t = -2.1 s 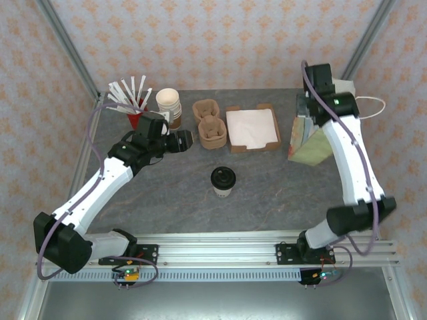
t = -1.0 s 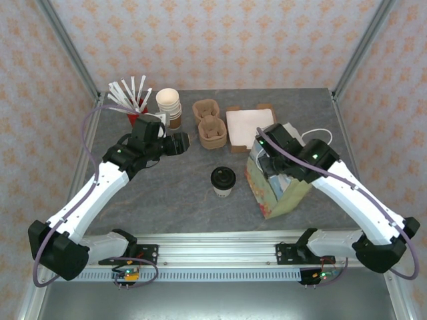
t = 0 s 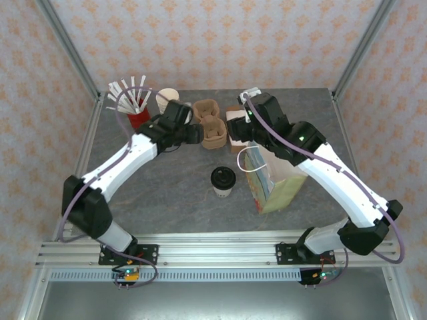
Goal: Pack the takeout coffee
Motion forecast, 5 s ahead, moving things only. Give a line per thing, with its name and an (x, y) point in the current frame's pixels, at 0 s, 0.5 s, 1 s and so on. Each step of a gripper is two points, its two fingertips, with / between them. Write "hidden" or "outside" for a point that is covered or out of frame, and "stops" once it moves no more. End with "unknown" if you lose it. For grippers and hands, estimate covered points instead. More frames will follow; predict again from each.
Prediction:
brown pulp cup carrier: (209, 121) (209, 121) (209, 121) (209, 121) (209, 121) (209, 121) (209, 121) (209, 119) (209, 112) (190, 148) (183, 178)
robot's left gripper: (185, 133)/(199, 132) (202, 121)/(213, 121) (203, 120)/(214, 120) (203, 121)/(213, 121) (204, 120)/(214, 120) (204, 121)/(214, 120) (205, 120)/(213, 120) (205, 120)/(212, 120) (204, 112)/(211, 111) (184, 126)/(192, 126) (177, 182)/(185, 182)
robot's right gripper: (233, 122)/(253, 116) (253, 121)/(274, 116) (255, 122)/(276, 117) (252, 123)/(273, 117) (251, 124)/(272, 118) (251, 124)/(271, 118) (250, 125)/(270, 119) (249, 126)/(270, 119) (249, 126)/(269, 120) (248, 124)/(268, 117) (240, 125)/(260, 118)

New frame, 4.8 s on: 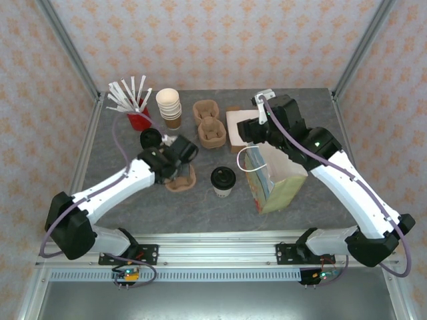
brown pulp cup carrier: (178, 169) (191, 191) stops
robot's left gripper: (173, 165)/(181, 165) (187, 190)/(195, 190) (185, 185)/(201, 184) (128, 154)/(143, 145) (120, 154)/(135, 144) (120, 154)/(135, 145) stops
robot's right gripper: (243, 124)/(263, 117) (240, 125)/(260, 119) (243, 121)/(264, 115) (188, 150)/(206, 143) (178, 183)/(194, 177) (183, 190)/(197, 185) (187, 191)/(199, 187) (187, 190)/(198, 187) stops

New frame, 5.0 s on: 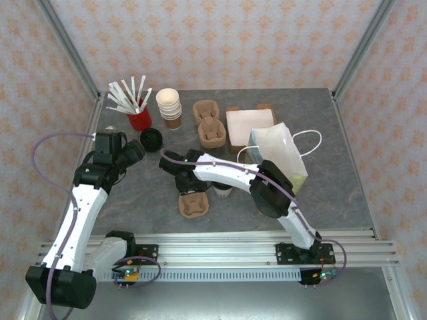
brown pulp cup carrier: (191, 193) (191, 193) (191, 193) (191, 193) (191, 191) (181, 157) (262, 115) (284, 121) (290, 127) (283, 131) (278, 140)
robot's left gripper: (121, 156)/(137, 147) (120, 156)/(136, 147) (120, 156)/(136, 147) (121, 157)/(136, 148) (121, 157)/(136, 148) (120, 153)/(136, 143) (182, 139)/(197, 137) (239, 127)/(254, 132) (253, 130)/(263, 135) (253, 126)/(261, 130) (256, 127)/(260, 129)
robot's right gripper: (188, 191)/(196, 189) (187, 190)/(197, 188) (187, 191)/(198, 188) (187, 191)/(197, 188) (189, 189)/(197, 187) (179, 158)/(188, 156) (256, 116)/(266, 115) (286, 123)/(297, 123) (290, 128)/(300, 128) (280, 130)/(289, 130) (276, 139)/(284, 138)

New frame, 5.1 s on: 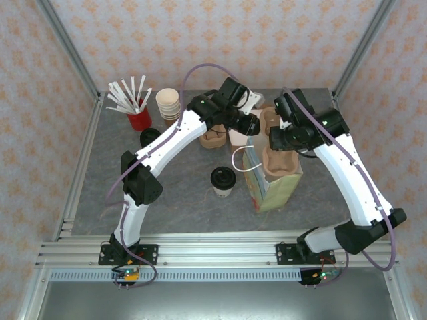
brown pulp cup carrier: (278, 141) (277, 146) (277, 148) (277, 149) (276, 151) (275, 152) (275, 153) stops
robot's left gripper: (256, 127)/(260, 129) (256, 127)/(258, 128) (253, 125)/(258, 126) (248, 122)/(257, 125) (243, 111)/(253, 114) (239, 105)/(250, 108) (236, 113)/(247, 116) (244, 123)/(254, 126) (247, 126)/(254, 128) stops
robot's right gripper: (275, 141)/(284, 141) (274, 145)/(282, 145) (274, 149)/(282, 149) (275, 151)/(283, 151) (274, 152)/(282, 151) (272, 155)/(280, 154) stops

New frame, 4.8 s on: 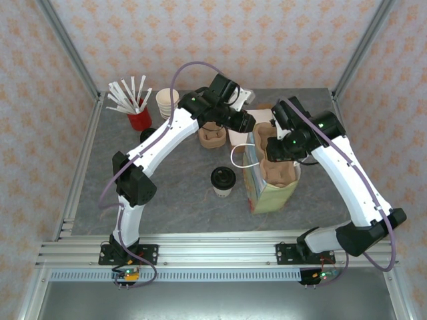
robot's left gripper: (247, 124)/(253, 126) (247, 125)/(252, 126) (246, 124)/(252, 126) (246, 124)/(252, 126) (245, 124)/(251, 126) (245, 124)/(250, 125) (245, 124)/(251, 126) (244, 123)/(250, 125) (242, 122)/(251, 125) (241, 121)/(250, 124) (238, 117)/(252, 120)

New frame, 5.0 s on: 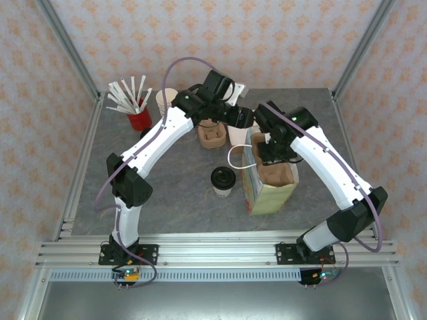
brown pulp cup carrier: (272, 161) (269, 165) (266, 168) (264, 172) (263, 175) (262, 175) (263, 175) (264, 175) (264, 175) hidden hidden
robot's left gripper: (238, 117)/(252, 120) (227, 108)/(244, 112) (208, 110)/(226, 114) (205, 114)/(223, 118) (205, 116)/(223, 119) (204, 117)/(222, 120) (201, 117)/(219, 120) (196, 126)/(214, 129) (188, 141)/(206, 144) (157, 148)/(174, 146) (153, 151)/(170, 148)
robot's right gripper: (269, 161)/(276, 160) (265, 166)/(272, 165) (262, 171)/(268, 170) (258, 177)/(266, 177) (256, 181)/(265, 181) (255, 178)/(269, 178) (254, 169)/(276, 167) (259, 153)/(282, 151) (267, 130)/(292, 129) (204, 167)/(222, 152) (203, 181)/(220, 164)

